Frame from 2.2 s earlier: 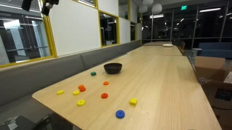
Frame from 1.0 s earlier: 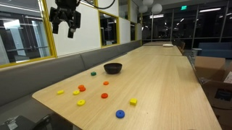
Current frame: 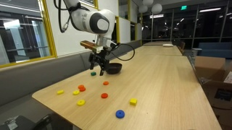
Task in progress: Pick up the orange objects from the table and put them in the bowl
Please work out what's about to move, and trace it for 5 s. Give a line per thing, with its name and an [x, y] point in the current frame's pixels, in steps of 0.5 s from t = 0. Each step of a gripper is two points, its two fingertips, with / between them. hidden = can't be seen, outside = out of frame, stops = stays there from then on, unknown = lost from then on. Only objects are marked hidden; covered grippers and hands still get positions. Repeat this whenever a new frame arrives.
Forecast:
gripper: [101, 76]/[92, 70] [107, 79]/[100, 73] [111, 81]/[104, 77] [113, 84]/[108, 80] [110, 83]/[105, 79] [105, 85]/[100, 79] [108, 85]/[102, 80] [109, 87]/[103, 82] [109, 86]/[103, 82] [109, 85]/[103, 81] [107, 86]/[103, 83]

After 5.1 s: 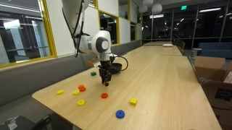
orange disc: [105, 83] [109, 77] [112, 71] [114, 65] [114, 63] [112, 64] hidden hidden hidden hidden hidden
gripper: [107, 86]/[104, 83] [107, 84]/[105, 82] [113, 72]/[110, 71] [116, 63]/[113, 62] [116, 64]/[112, 63] [115, 66]/[111, 65] [118, 64]/[110, 63] [118, 65]/[109, 63] [111, 66]/[100, 62] [97, 79]/[86, 73] [94, 89]/[84, 83]

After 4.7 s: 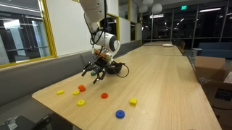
gripper: [94, 84]/[83, 77] [94, 88]/[84, 83] [94, 84]/[84, 80] [91, 83]/[83, 80] [89, 84]/[80, 81] [85, 86]/[73, 84] [87, 85]/[75, 84] [90, 86]/[78, 84] [90, 88]/[78, 87] stops

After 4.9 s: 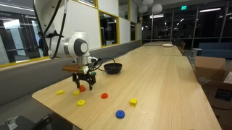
red-orange disc: [82, 89] [82, 89] [85, 89] [92, 81] [104, 65] [113, 59] [112, 62] [111, 65] [110, 67] hidden hidden
gripper: [91, 89]/[79, 88] [90, 90]/[80, 89] [89, 89]/[83, 89] [95, 81]/[90, 81] [108, 64]/[103, 64] [117, 58]/[113, 58] [119, 58]/[115, 58] [116, 59]/[112, 59] [114, 63]/[107, 62] [113, 64]/[103, 63] [105, 68]/[94, 66]

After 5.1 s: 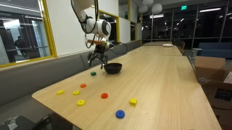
orange disc: [83, 86] [83, 86] [83, 86] [83, 86] [83, 86] [83, 86] [83, 86] [83, 86] [83, 86] [84, 85] [93, 78]
gripper: [102, 69]/[91, 67] [92, 76]/[81, 74] [89, 81]/[77, 79] [86, 81]/[75, 79] [87, 82]/[77, 80] [89, 83]/[79, 82] [88, 85]/[79, 83] [88, 86]/[78, 83] [88, 86]/[79, 84] [87, 87]/[82, 85] [91, 83]/[87, 82]

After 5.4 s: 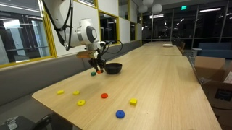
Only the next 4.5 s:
orange disc: [100, 72] [106, 64] [112, 57] hidden hidden hidden hidden hidden hidden hidden
gripper: [103, 72]/[98, 72] [111, 60]/[107, 60] [115, 58]/[111, 57] [117, 60]/[110, 60] [116, 60]/[107, 59] [112, 62]/[103, 61] [108, 72]/[101, 68] [105, 84]/[101, 77] [103, 91]/[103, 83] [97, 93]/[101, 85]

